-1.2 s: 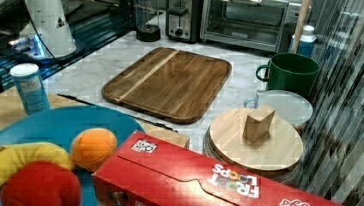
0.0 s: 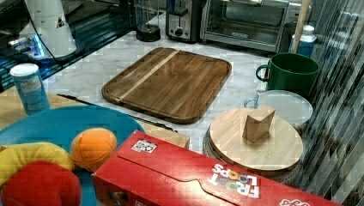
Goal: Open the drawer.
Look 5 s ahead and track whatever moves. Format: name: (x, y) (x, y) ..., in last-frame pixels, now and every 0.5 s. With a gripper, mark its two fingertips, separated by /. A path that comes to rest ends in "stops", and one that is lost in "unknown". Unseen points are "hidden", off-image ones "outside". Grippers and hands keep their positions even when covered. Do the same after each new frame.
wooden drawer with black handle: (98, 137) (98, 137) (98, 137) (98, 137) (98, 137) (98, 137) (98, 137) (98, 137) (99, 135) (103, 131) (106, 127)
black robot gripper: outside outside (142, 52)/(165, 42) (120, 73)/(146, 61) (118, 91)/(143, 79) (119, 108)/(144, 98) (121, 119)/(144, 110) (121, 120)/(144, 113) (124, 119)/(146, 113) (130, 114)/(153, 108) (136, 108)/(159, 102)

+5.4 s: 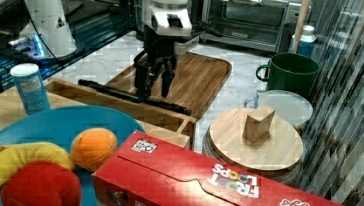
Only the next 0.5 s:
wooden drawer with black handle: (109, 123) (126, 108)
black robot gripper: (141, 104)/(164, 97) (156, 89)/(176, 84)

